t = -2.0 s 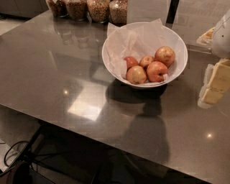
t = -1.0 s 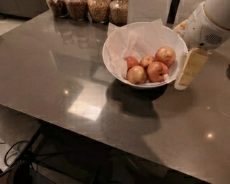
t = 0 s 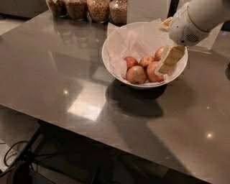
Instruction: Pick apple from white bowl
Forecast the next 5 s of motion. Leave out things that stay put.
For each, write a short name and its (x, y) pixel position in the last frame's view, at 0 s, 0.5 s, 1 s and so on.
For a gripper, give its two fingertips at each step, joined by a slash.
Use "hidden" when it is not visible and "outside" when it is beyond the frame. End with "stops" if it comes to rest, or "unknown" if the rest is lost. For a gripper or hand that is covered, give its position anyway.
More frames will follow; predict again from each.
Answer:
robot gripper: (158, 28)/(158, 73) (161, 25)/(161, 75) (170, 24)/(167, 75) (167, 24)/(167, 75) (162, 23)/(168, 73) (160, 23)/(169, 73) (166, 25)/(174, 73) (166, 28)/(171, 71) (165, 33)/(169, 67) (164, 40)/(167, 63) (163, 43)/(165, 62)

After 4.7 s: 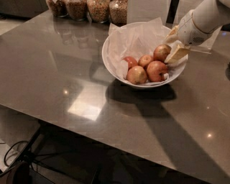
red-yellow apple: (163, 54) (162, 54) (163, 49) (162, 47) (158, 49) (162, 54) (163, 55) stops
robot gripper: (164, 42)/(166, 62) (162, 43)/(164, 62) (163, 38)/(165, 56) (166, 29)/(168, 38) (170, 15)/(171, 16) (169, 14)/(171, 16) (169, 9)/(171, 22) (170, 3)/(173, 31) (174, 0)/(177, 40) (177, 0)/(180, 41) (180, 0)/(182, 44)

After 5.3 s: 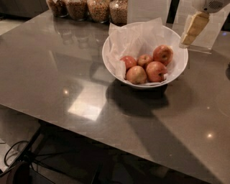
robot gripper: (181, 0)/(183, 47) (176, 3)/(178, 55) (169, 13)/(174, 63) (160, 18)/(169, 68) (160, 19)/(171, 69) (163, 20)/(175, 69) (164, 20)/(174, 69) (159, 28)/(169, 74) (157, 31)/(167, 75) (156, 38)/(166, 73) (156, 43)/(163, 69)

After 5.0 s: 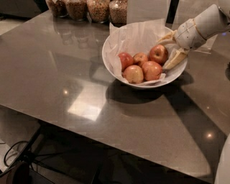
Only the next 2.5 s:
red-yellow apple: (158, 55) (157, 55) (157, 55) (160, 47) (163, 40) (165, 36)
robot gripper: (156, 43)/(163, 69) (156, 43)/(161, 65) (156, 43)/(161, 65) (159, 34)/(162, 57) (162, 27)/(164, 50) (164, 23)/(166, 46)

